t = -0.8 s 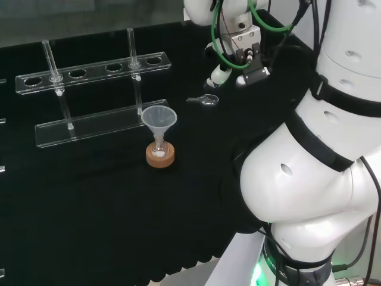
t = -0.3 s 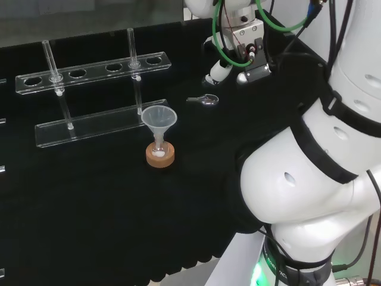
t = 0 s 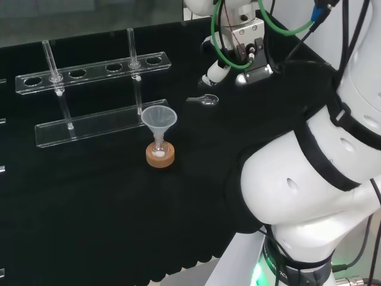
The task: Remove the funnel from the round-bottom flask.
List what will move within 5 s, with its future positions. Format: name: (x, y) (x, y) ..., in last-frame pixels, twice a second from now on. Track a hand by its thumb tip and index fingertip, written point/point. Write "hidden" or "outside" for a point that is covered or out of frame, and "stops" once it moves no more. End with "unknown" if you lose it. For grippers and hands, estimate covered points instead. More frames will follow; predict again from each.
white robot hand: (200, 85)/(202, 50) (184, 94)/(189, 60) (162, 108)/(168, 70) (154, 116)/(160, 77) (149, 123)/(155, 85) (145, 128)/(151, 91) (142, 133)/(149, 96) (142, 138)/(147, 100) (145, 139)/(149, 104) (149, 141)/(152, 114) (152, 138)/(155, 117)

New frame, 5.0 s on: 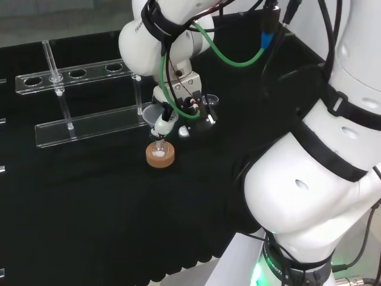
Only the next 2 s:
translucent plastic funnel: (160, 120) (157, 116) (158, 113) (157, 105) (160, 89)
white robot hand: (152, 138)/(155, 117) (151, 134)/(154, 115) (152, 132)/(155, 113) (152, 126)/(154, 105) (156, 111)/(158, 89)

